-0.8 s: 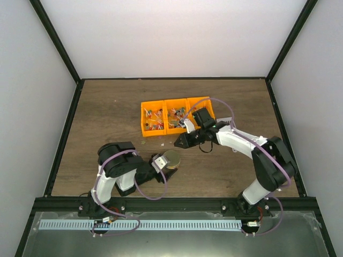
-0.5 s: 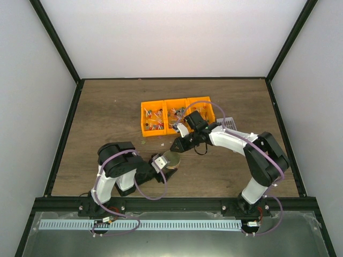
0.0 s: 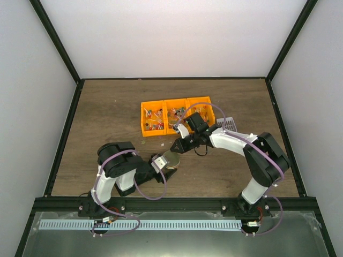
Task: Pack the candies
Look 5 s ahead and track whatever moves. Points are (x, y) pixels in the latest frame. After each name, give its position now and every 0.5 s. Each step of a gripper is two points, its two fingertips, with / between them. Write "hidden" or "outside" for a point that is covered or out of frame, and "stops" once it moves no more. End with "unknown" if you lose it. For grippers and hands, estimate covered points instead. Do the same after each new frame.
robot's left gripper: (166, 158)/(175, 171) (166, 159)/(175, 171) (168, 162)/(176, 175) (168, 163)/(176, 177) (169, 164)/(176, 178) (165, 159)/(174, 172) stops
robot's right gripper: (171, 151)/(172, 150) (171, 152)/(171, 152) (175, 157)/(175, 157) (177, 160)/(177, 160) (180, 165)/(180, 165) (184, 170)/(186, 170) (172, 152)/(175, 151) (172, 153)/(174, 153) (173, 154)/(173, 154) stops

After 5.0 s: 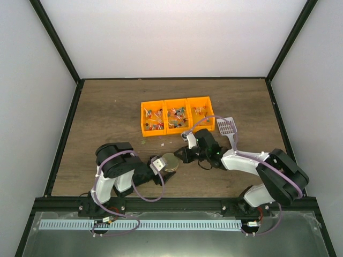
candy jar with gold lid: (170, 162) (170, 163) (170, 164) (171, 163) (171, 163) (170, 160) (168, 155) stops
robot's left gripper: (165, 160)/(174, 173) (167, 162)/(175, 175) (167, 162)/(175, 175) (166, 162)/(174, 176) (166, 163)/(174, 176) (166, 153)/(176, 164) (165, 150)/(177, 163) (156, 152)/(169, 165) (143, 134)/(160, 145) (106, 119)/(126, 120) (93, 118)/(112, 117)
robot's right gripper: (174, 156)/(174, 156) (177, 160)/(177, 160) (178, 163)/(178, 163) (176, 164)/(176, 164) (176, 169)/(176, 169) (180, 212)/(180, 212) (188, 195)/(189, 195) (186, 165)/(187, 165) (201, 116)/(204, 116) (221, 118)/(236, 118) (225, 123)/(245, 123)

